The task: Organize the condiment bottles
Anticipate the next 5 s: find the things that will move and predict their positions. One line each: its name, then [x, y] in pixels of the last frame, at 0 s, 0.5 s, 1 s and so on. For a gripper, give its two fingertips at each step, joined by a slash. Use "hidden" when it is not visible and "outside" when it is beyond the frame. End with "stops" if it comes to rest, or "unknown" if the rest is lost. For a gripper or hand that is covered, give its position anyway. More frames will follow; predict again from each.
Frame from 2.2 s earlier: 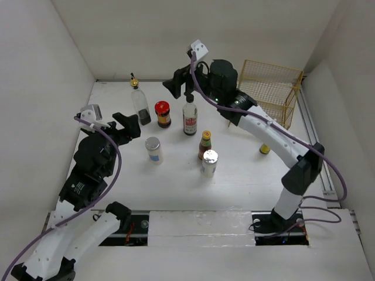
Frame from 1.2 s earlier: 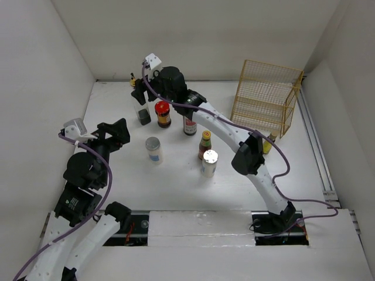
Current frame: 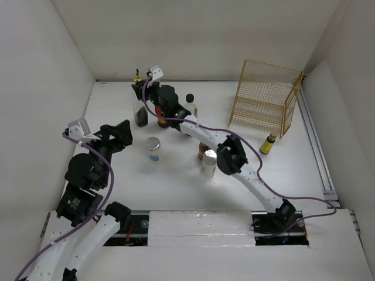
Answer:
glass cruet with gold spout: [139, 102] [136, 95] [166, 60] [233, 31] [263, 39] [261, 45] [258, 57] [255, 74] [255, 78] stops
robot's left gripper: [109, 126]/[127, 120] [109, 126]/[126, 120] [108, 126]/[126, 120] [110, 126]/[128, 120] [116, 124]/[133, 119] [117, 124]/[134, 119] [119, 123]/[137, 118] stops
robot's right gripper: [131, 86]/[137, 83] [127, 84]/[133, 81] [146, 29]/[153, 26] outside outside [268, 16]/[275, 18] [264, 33]/[271, 34] [258, 53]/[264, 53] [255, 54]/[267, 55] [264, 36]/[283, 39] [224, 109]/[228, 108]

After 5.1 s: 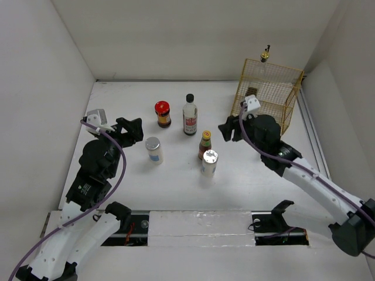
white shaker with silver lid: [209, 163] [209, 163] [209, 163] [209, 164] [224, 153] [255, 110] [281, 72] [285, 69] [278, 77] [271, 85] [267, 90]
robot's right gripper: [219, 125]/[231, 120] [208, 165]/[223, 152] [204, 162]/[218, 150] [203, 160]/[216, 149] [213, 160]/[223, 152] [250, 91]/[265, 89] [283, 57]/[298, 58] [282, 54]/[296, 55] [276, 57]/[289, 58] [269, 66]/[282, 68] [265, 77]/[279, 79]

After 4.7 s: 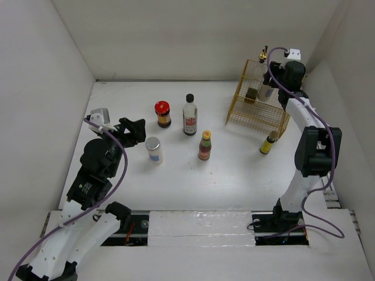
white shaker with blue label: [154, 150] [154, 150] [154, 150] [154, 150] [154, 150] [162, 134] [201, 102] [282, 82] [293, 73] [287, 81] [280, 95]
robot's left gripper: [125, 123]/[143, 119] [125, 123]/[143, 119] [126, 123]/[143, 119] [117, 124]/[136, 118] [114, 125]/[133, 118] [114, 125]/[133, 118] [115, 125]/[134, 118] [115, 125]/[135, 118] stops
robot's right gripper: [266, 75]/[278, 76] [267, 74]/[282, 76] [243, 75]/[246, 74] [165, 140]/[177, 126] [151, 152]/[161, 137] [148, 151]/[155, 141] [208, 83]/[222, 75] [283, 72]/[298, 76] [291, 61]/[305, 64] [286, 70]/[299, 74] [280, 76]/[296, 80]

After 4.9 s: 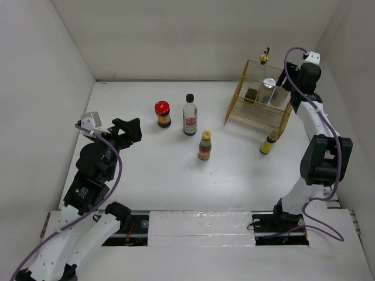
clear bottle with black cap: [190, 116] [190, 116] [190, 116] [189, 115] [188, 114] [218, 96] [254, 77] [254, 79] [251, 87] [248, 94] [250, 94]
robot's right gripper: [280, 77]/[295, 81] [280, 69]/[289, 70] [198, 106]/[209, 94] [183, 106]/[193, 94] [181, 101]/[185, 97] [217, 65]/[223, 61] [252, 56]/[260, 54] [256, 53]/[264, 52] [249, 74]/[256, 73] [244, 74]/[260, 72] [244, 62]/[246, 62]

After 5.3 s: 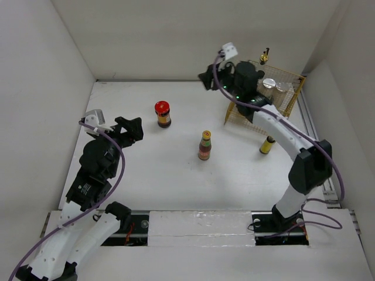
dark jar with red lid: [163, 114] [163, 114] [163, 114] [165, 115] [232, 89] [274, 89] [282, 95] [279, 95] [273, 102] [266, 107] [265, 107]
robot's right gripper: [198, 75]/[207, 71] [162, 123]/[174, 111] [157, 120]/[168, 110] [158, 117]/[168, 109] [219, 67]/[235, 61] [271, 91]/[287, 93] [276, 84]/[291, 87] [278, 80]/[293, 84] [270, 96]/[284, 100] [268, 92]/[285, 97] [234, 94]/[245, 91]

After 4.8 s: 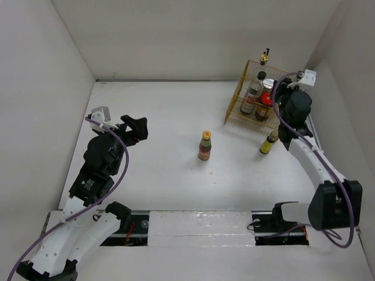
red sauce bottle with yellow cap: [205, 146] [205, 146] [204, 146] [237, 106] [248, 103] [246, 102] [243, 110] stops
small yellow-label bottle: [268, 143] [268, 143] [268, 143] [268, 143] [268, 143] [268, 143] [268, 143] [268, 143] [268, 143] [269, 136] [269, 117]
robot's right gripper: [274, 81]/[277, 82] [200, 135]/[215, 123] [198, 137]/[204, 133] [236, 93]/[244, 91] [247, 87]/[255, 86] [246, 85]/[254, 84] [240, 95]/[252, 94] [256, 85]/[275, 87] [274, 126]/[289, 132] [273, 133]/[279, 135] [276, 112]/[283, 114]

